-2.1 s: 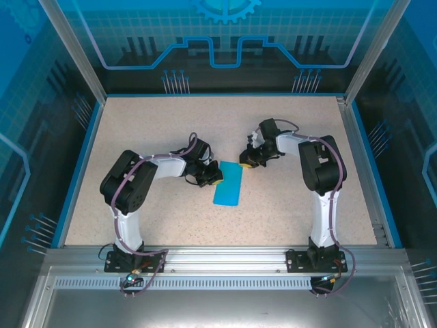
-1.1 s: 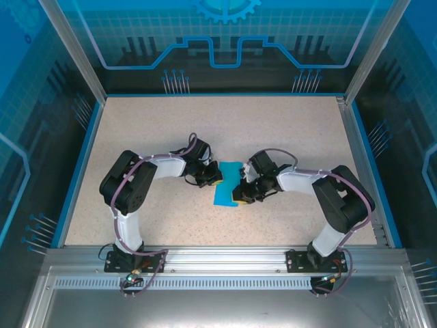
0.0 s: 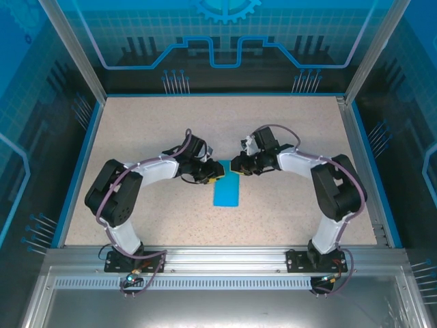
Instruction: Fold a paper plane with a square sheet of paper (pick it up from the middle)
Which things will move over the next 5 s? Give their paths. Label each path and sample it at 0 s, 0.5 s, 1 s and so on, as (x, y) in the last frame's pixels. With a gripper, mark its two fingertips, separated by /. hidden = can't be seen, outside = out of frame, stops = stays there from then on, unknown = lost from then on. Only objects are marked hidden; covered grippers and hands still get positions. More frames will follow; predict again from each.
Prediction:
robot's left gripper: (219, 179)/(224, 176) (219, 184)/(223, 182) (219, 185)/(222, 183) (219, 185)/(222, 184) (219, 185)/(222, 184) (219, 185)/(222, 184) (219, 185)/(222, 184) (219, 185)/(222, 184) (219, 185)/(222, 184) (217, 179)/(223, 176) (208, 176)/(217, 170)
robot's right gripper: (230, 170)/(232, 170) (232, 160)/(233, 161) (233, 166)/(235, 167) (235, 168)/(237, 169) (234, 200)/(236, 201) (233, 199)/(235, 199) (234, 206)/(236, 206) (232, 162)/(234, 163) (234, 165)/(236, 166) (236, 163)/(239, 165) (237, 179)/(244, 181)

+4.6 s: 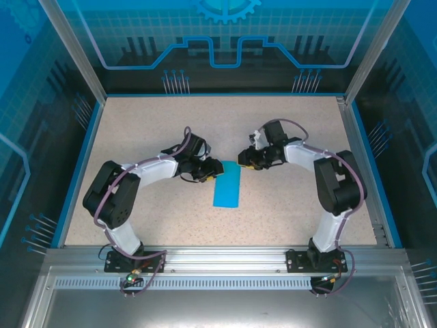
robot's left gripper: (215, 177)/(222, 173) (206, 177)/(215, 170) (210, 180)/(218, 173) (213, 180)/(221, 173) (215, 181)/(223, 174) (216, 181)/(224, 175) (219, 180)/(222, 177) stops
robot's right gripper: (237, 163)/(242, 165) (235, 180)/(242, 183) (234, 181)/(240, 183) (234, 185)/(239, 187) (235, 186)/(240, 188) (235, 186)/(240, 188) (234, 185)/(240, 187) (227, 193)/(237, 189) (213, 210)/(225, 198) (214, 206)/(225, 196) (220, 200)/(223, 197)

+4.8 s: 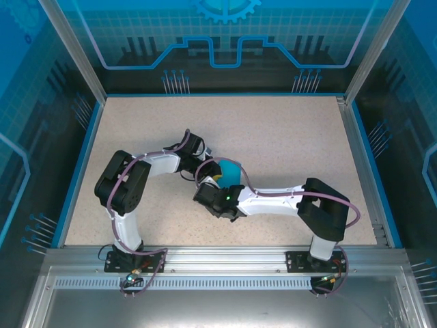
robot's left gripper: (220, 178)/(222, 176) (219, 177)/(223, 175) (209, 175)/(216, 171) (212, 192)/(216, 190) (219, 197)/(221, 196) (217, 198)/(218, 197) (215, 197)/(216, 197) stops
robot's right gripper: (217, 202)/(223, 196) (223, 200)/(223, 200) (232, 195)/(232, 195) (233, 191)/(234, 191) (235, 193)/(236, 193) (236, 192)/(236, 192) (237, 191)/(238, 191) stops

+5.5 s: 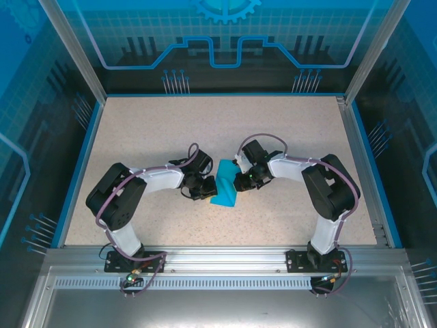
robot's left gripper: (213, 196)/(214, 195) (213, 196)/(214, 195) (213, 196)/(215, 195) (213, 188)/(214, 188) (226, 178)/(226, 178) (227, 182)/(227, 182) (225, 187)/(225, 187) stops
robot's right gripper: (237, 188)/(237, 188) (237, 188)/(238, 188) (237, 189)/(238, 188) (237, 189)/(238, 188) (237, 189)/(238, 189) (237, 189)/(238, 188) (237, 189)/(238, 188) (235, 182)/(241, 181) (223, 197)/(224, 197) (223, 201)/(224, 201) (225, 200)/(226, 200)

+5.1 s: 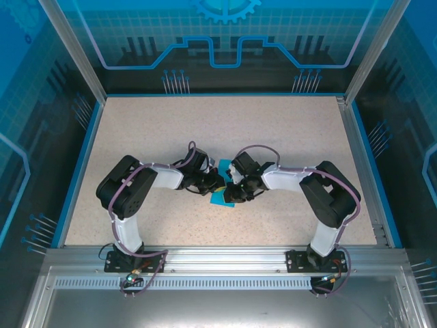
robot's left gripper: (225, 187)/(225, 187) (225, 187)/(225, 187) (225, 187)/(225, 187) (225, 187)/(225, 187) (225, 187)/(225, 187) (225, 187)/(225, 187) (225, 183)/(227, 182) (226, 189)/(227, 188) (222, 184)/(223, 184) (213, 176)/(214, 175) (222, 177)/(223, 177)
robot's right gripper: (226, 201)/(227, 201) (228, 203)/(229, 203) (229, 204)/(231, 204) (234, 209)/(236, 209) (228, 198)/(230, 198) (230, 203)/(232, 203) stops

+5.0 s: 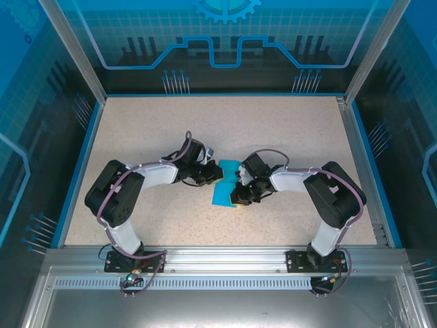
robot's right gripper: (232, 203)/(233, 203) (232, 201)/(233, 201) (222, 194)/(224, 194) (224, 196)/(225, 196) (229, 200)/(231, 201) (237, 206)/(238, 206) (226, 190)/(228, 190) (227, 192)/(229, 193) (224, 193)/(225, 193) (229, 202)/(231, 202) (235, 200)/(243, 202)

